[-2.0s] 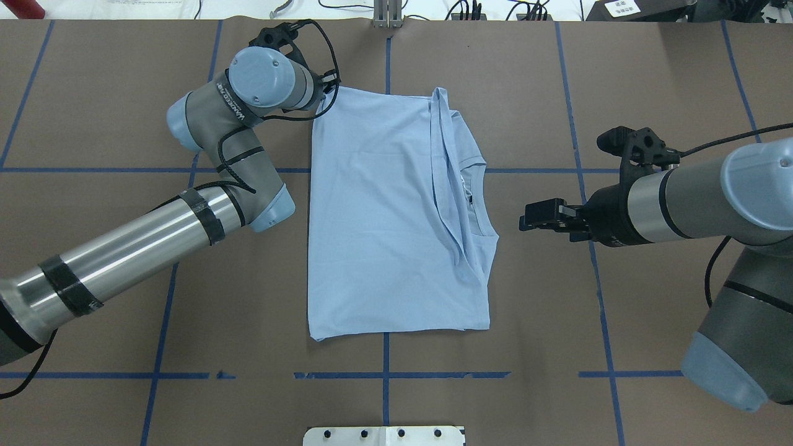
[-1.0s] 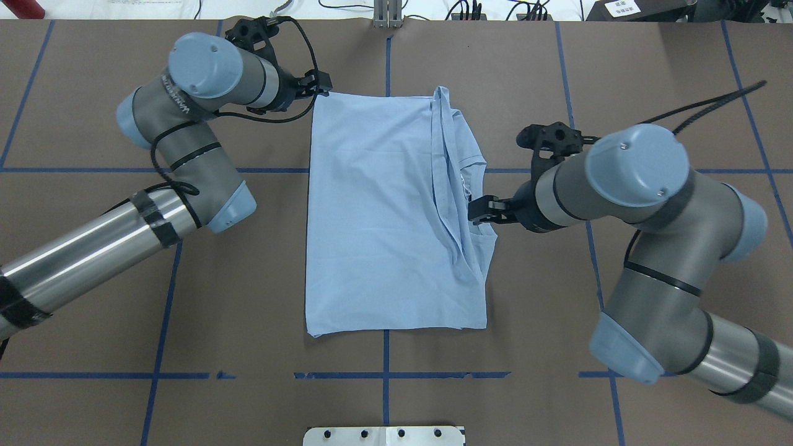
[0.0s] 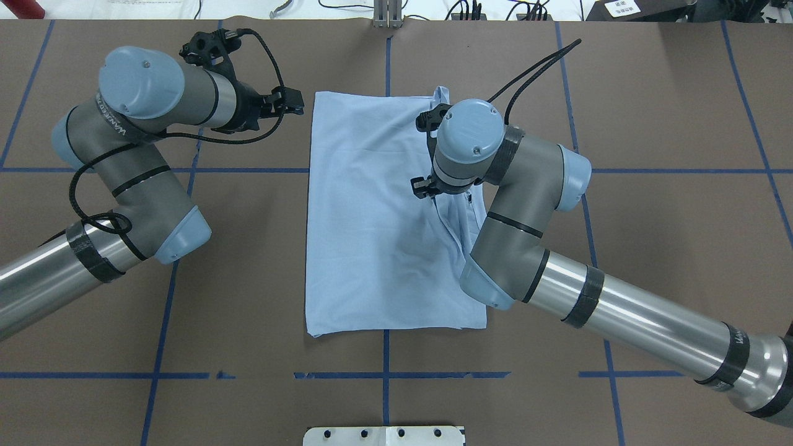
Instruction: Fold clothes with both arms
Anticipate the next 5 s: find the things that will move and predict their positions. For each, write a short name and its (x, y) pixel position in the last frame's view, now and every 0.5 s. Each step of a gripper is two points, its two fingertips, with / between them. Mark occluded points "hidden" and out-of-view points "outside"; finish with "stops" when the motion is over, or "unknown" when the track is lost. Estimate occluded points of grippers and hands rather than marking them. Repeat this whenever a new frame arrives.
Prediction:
robot's left gripper: (259, 124)/(300, 110) (259, 125)/(299, 112) (261, 125)/(301, 112) (263, 125)/(304, 111) (264, 125)/(304, 112) (264, 125)/(304, 112) (268, 125)/(308, 111) (271, 126)/(311, 112) (272, 128)/(312, 114) (280, 193)/(319, 172) (295, 308)/(332, 277)
robot's right gripper: (428, 195)/(463, 186) (433, 194)/(457, 188) (430, 193)/(453, 187) (440, 194)/(449, 191) (442, 191)/(451, 188) (447, 188)/(447, 188) (463, 187)/(463, 187) (490, 182)/(496, 181) (466, 175)/(505, 167) (459, 183)/(505, 179) (466, 201)/(514, 202)

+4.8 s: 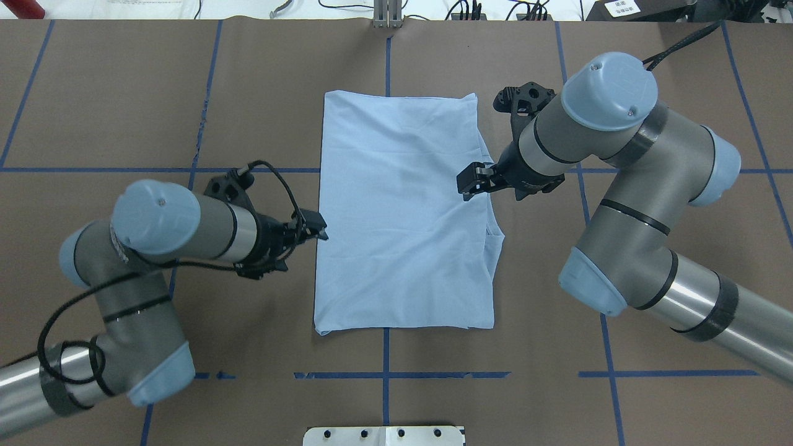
light blue T-shirt: (405, 213) (405, 213) (405, 213) (405, 213) (405, 213) (405, 213) (405, 213) (405, 213) (401, 221) (400, 228) (400, 232)
robot's left gripper: (287, 257)/(324, 230) (305, 340)/(342, 307) (305, 331)/(338, 299) (304, 326)/(334, 296) (306, 329)/(336, 300) (311, 327)/(336, 303) (318, 322)/(334, 307) (324, 319)/(330, 312) (320, 330)/(321, 330) (328, 338)/(329, 338) (334, 343)/(335, 343)
robot's right gripper: (466, 196)/(513, 195) (466, 202)/(514, 204) (465, 202)/(513, 204) (466, 203)/(514, 204) (468, 204)/(516, 205) (469, 204)/(517, 206) (469, 204)/(517, 205) (470, 204)/(518, 206) (471, 207)/(519, 211) (457, 237)/(504, 252) (455, 293)/(500, 314)

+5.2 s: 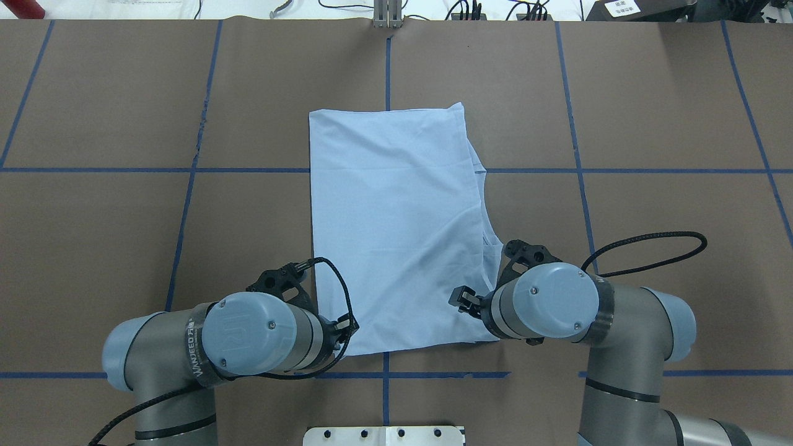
robot's right gripper: (463, 308)/(507, 330) (470, 325)/(514, 346) (469, 322)/(514, 339) (464, 319)/(509, 335) (461, 316)/(506, 331) (455, 309)/(500, 324) (458, 307)/(503, 322) (459, 308)/(504, 323) (468, 310)/(491, 318) (477, 311)/(478, 311) (473, 307)/(473, 307)

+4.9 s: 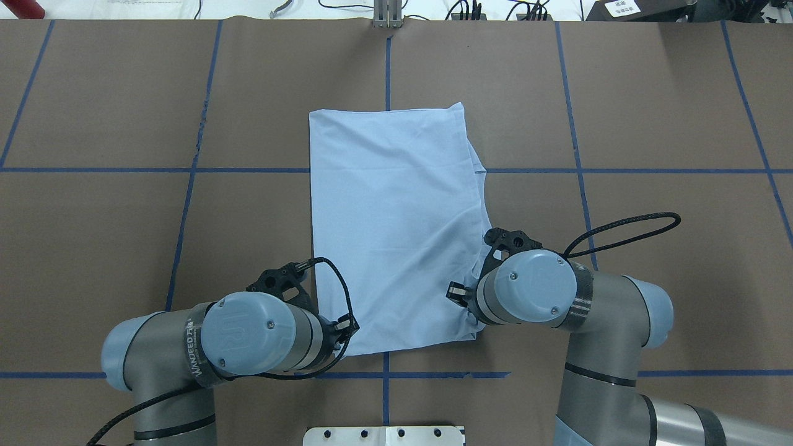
light blue T-shirt: (400, 232) (394, 250) (388, 278) (384, 251) (383, 227) (382, 217) (380, 211) stops
robot's left gripper: (334, 343)/(335, 343) (339, 369)/(340, 369) (326, 402)/(327, 402) (318, 340)/(319, 340) (304, 253)/(305, 253) (304, 182)/(305, 181) (256, 122)/(284, 110) (241, 127)/(283, 112) (186, 116)/(230, 108) (171, 111)/(216, 104) (165, 105)/(210, 97)
robot's right gripper: (473, 307)/(474, 307) (478, 320)/(479, 321) (479, 344)/(479, 344) (458, 269)/(458, 269) (443, 198)/(444, 198) (429, 157)/(430, 158) (440, 116)/(458, 123) (414, 108)/(458, 122) (380, 173)/(427, 174) (363, 200)/(408, 194) (365, 201)/(409, 194)

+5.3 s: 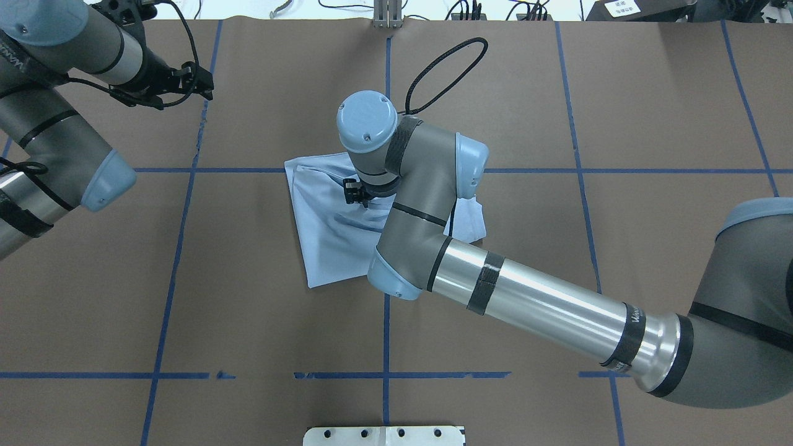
robot's right gripper: (367, 203)/(410, 196) (361, 203)/(405, 196) (365, 214)/(408, 207) (367, 197)/(409, 189) (372, 166)/(413, 159) (382, 117)/(423, 111) (378, 108)/(423, 104) (404, 138)/(446, 144) (414, 148)/(433, 153) (412, 157)/(429, 161) (414, 162)/(430, 166)

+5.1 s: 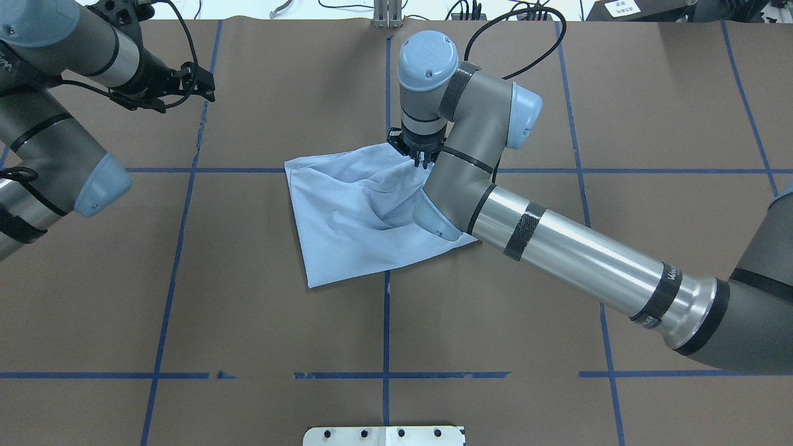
light blue T-shirt: (380, 211) (381, 210) (382, 204) (386, 195) stops
robot's left gripper: (167, 107)/(212, 98) (167, 107)/(212, 97) (168, 106)/(213, 95) (169, 107)/(214, 96) (194, 121)/(237, 109) (235, 142)/(276, 129) (272, 152)/(308, 140) (300, 166)/(323, 159) (301, 165)/(321, 159) (307, 163)/(319, 160) (310, 165)/(318, 162)
robot's right gripper: (416, 163)/(428, 166) (419, 161)/(420, 161) (432, 144)/(433, 144) (424, 127)/(441, 131) (418, 96)/(458, 107) (460, 69)/(504, 79) (516, 62)/(563, 68) (538, 61)/(585, 67) stops

